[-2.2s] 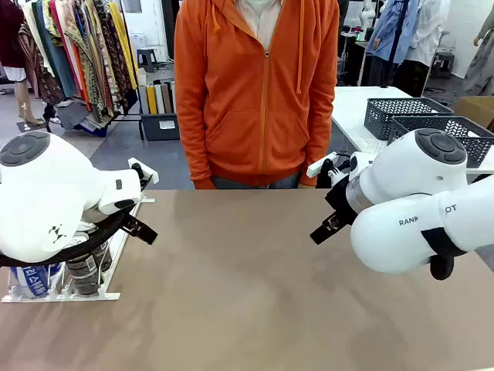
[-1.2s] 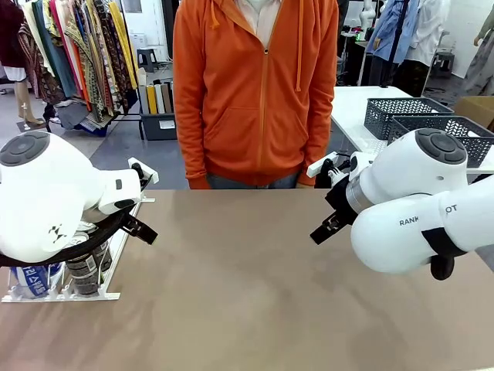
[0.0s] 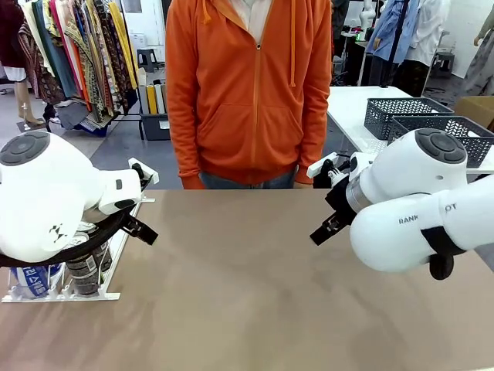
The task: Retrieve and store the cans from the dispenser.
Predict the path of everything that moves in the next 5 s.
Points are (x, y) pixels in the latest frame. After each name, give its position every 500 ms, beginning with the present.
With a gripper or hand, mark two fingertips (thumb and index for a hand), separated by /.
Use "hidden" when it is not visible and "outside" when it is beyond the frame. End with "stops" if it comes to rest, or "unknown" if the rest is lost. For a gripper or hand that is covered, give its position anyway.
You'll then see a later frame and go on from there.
dark gray plastic basket: (442, 141) (442, 141) (442, 141) (445, 143) (447, 161) (390, 216) (357, 240) stops
hand on the left: outside outside (310, 173)/(310, 182) (414, 129)/(429, 144) (405, 140)/(419, 154) (333, 164)/(330, 185) (301, 182)/(298, 202) (261, 175)/(255, 182) outside outside outside
hand on the right: (294, 188)/(299, 196) (291, 186)/(297, 193) (339, 154)/(343, 163) (398, 110)/(398, 121) (411, 126)/(411, 134) (387, 164)/(400, 165) (364, 185)/(375, 186) (311, 176)/(319, 180) outside outside outside
robot's left gripper: (154, 242)/(129, 226) (152, 218)/(135, 217) outside outside outside outside outside (0, 220)/outside (36, 244)/outside (43, 261)/outside (41, 259)/(1, 263)
robot's right gripper: (337, 224)/(312, 242) (336, 230)/(328, 231) (459, 194)/(486, 165) (492, 201)/outside outside stops

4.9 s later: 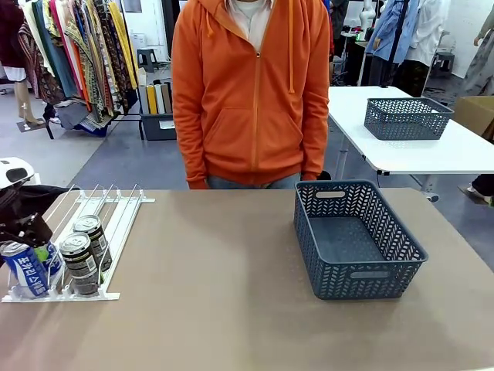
blue Pocari Sweat can: (26, 268) (26, 268) (19, 250) hidden hidden (0, 193) (129, 174) (232, 223) (245, 248) (243, 252) (243, 254)
blue Pocari Sweat can: (39, 249) (39, 249) (39, 248) (34, 255) (26, 267) stops
robot's left gripper: (42, 259)/outside (37, 260)/(9, 263) (34, 251)/(6, 254) outside outside outside (151, 170)/(127, 162) (258, 233)/(240, 220) (256, 252)/(239, 239) (253, 252)/(236, 240) (263, 232)/(233, 215)

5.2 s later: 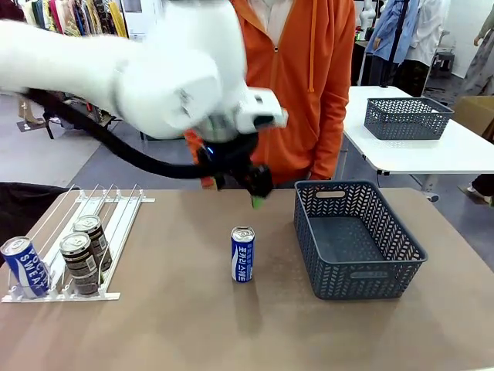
blue Pocari Sweat can: (242, 254) (243, 254) (265, 243) (349, 203) (354, 216) stops
hand on the left: outside outside (271, 217)/(276, 231) (347, 181)/(363, 188) (343, 195)/(358, 208) (280, 191)/(282, 201) (245, 189)/(239, 196) (249, 188)/(244, 196) (240, 187)/(235, 195) (228, 188)/(223, 196) (219, 189)/(214, 197)
robot's left gripper: (254, 200)/(220, 183) (93, 145)/(71, 144) outside outside outside outside outside outside (22, 233)/outside (41, 262)/outside (41, 263)/(1, 262)

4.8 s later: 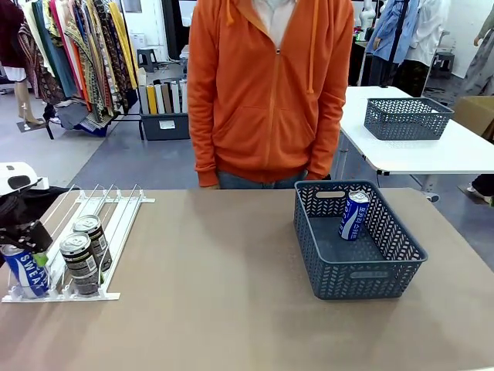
blue Pocari Sweat can: (26, 267) (26, 267) (23, 260) (8, 225) (0, 204) (31, 194) (138, 188) (239, 227) (249, 248) (246, 252) (246, 254)
hand on the left: (219, 189)/(214, 197) outside outside outside outside outside outside outside outside outside (230, 175)/(225, 184)
robot's left gripper: (41, 264)/(0, 264) (39, 262)/(10, 262) (36, 262)/(11, 261) outside outside outside (161, 169)/(141, 159) (259, 234)/(243, 222) (257, 251)/(242, 238) (259, 250)/(239, 234) (252, 205)/(223, 186)

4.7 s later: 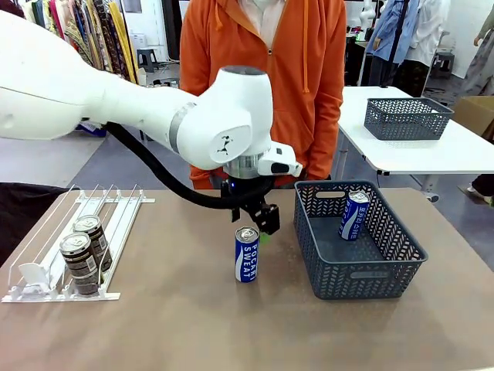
blue Pocari Sweat can: (354, 216) (354, 216) (354, 216) (354, 216) (354, 216) (354, 216) (354, 216) (354, 216) (354, 216) (354, 216) (377, 193)
blue Pocari Sweat can: (246, 254) (246, 254) (246, 254) (298, 224) (329, 208) (329, 212) (328, 217) (328, 218) (328, 218) (328, 218) (359, 197)
dark gray plastic basket: (357, 239) (357, 239) (357, 239) (357, 239) (357, 239) (357, 239) (357, 239) (357, 239) (357, 239) (357, 239) (380, 210)
hand on the left: outside (230, 175)/(225, 184) (254, 219)/(240, 230) (303, 199)/(304, 208) (317, 188)/(325, 195) (281, 188)/(283, 196) (244, 189)/(240, 196) outside outside (286, 179)/(282, 192) (325, 165)/(325, 179)
hand on the right: outside outside outside outside outside outside outside outside outside (377, 172)/(385, 189) (380, 156)/(384, 169)
robot's left gripper: (263, 242)/(238, 222) (201, 179)/(172, 166) (28, 179)/(32, 193) (5, 195)/(21, 218) (6, 188)/(21, 210) (18, 190)/(25, 211) (82, 199)/(45, 204) (65, 217)/(19, 215) (81, 230)/(38, 227) (96, 258)/(56, 256) (103, 260)/(64, 259)

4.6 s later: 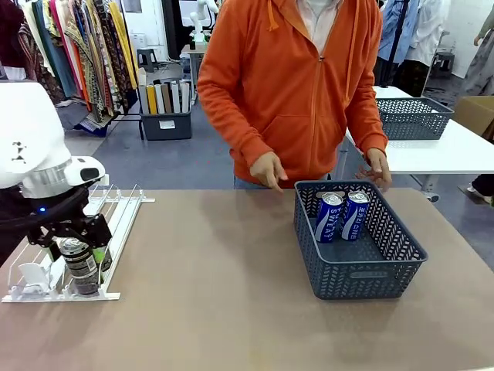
blue Pocari Sweat can: (354, 216) (382, 188) (410, 160) (427, 141) (440, 138) stops
blue Pocari Sweat can: (328, 218) (367, 192) (406, 166) (432, 147) (448, 144) stops
black drink can: (81, 264) (80, 263) (80, 261) (71, 245) (34, 197) (39, 209) (137, 216) (234, 223) (254, 236) (254, 245) (254, 246)
black drink can: (93, 244) (93, 244) (94, 244) (94, 243) (83, 264) stops
dark gray plastic basket: (357, 239) (386, 203) (415, 167) (434, 144) (444, 141) stops
dark gray plastic basket: (408, 118) (408, 118) (408, 118) (408, 118) (408, 118) (408, 118) (408, 118) (408, 118) (408, 118) (406, 113) (403, 101)
hand on the left: (286, 179)/(282, 192) (334, 162)/(335, 175) (383, 146)/(389, 158) (419, 134)/(428, 146) (431, 133)/(439, 150) (313, 182)/(306, 188) outside outside outside (349, 157)/(346, 167) (372, 116)/(373, 125)
hand on the right: (377, 172)/(385, 189) (380, 152)/(384, 165) (384, 132)/(383, 140) (390, 120)/(386, 127) (402, 113)/(394, 120) (340, 185)/(346, 189) (339, 187)/(344, 191) (337, 189)/(342, 194) (338, 170)/(340, 179) (340, 155)/(340, 167) outside
robot's left gripper: (99, 260)/(59, 258) (103, 259)/(63, 258) (97, 259)/(71, 258) (88, 241)/(60, 240) (44, 190)/(14, 189) (51, 202)/(22, 200) (121, 202)/(97, 196) (262, 222)/(242, 210) (268, 242)/(249, 229) (265, 245)/(247, 235) (273, 222)/(243, 207)

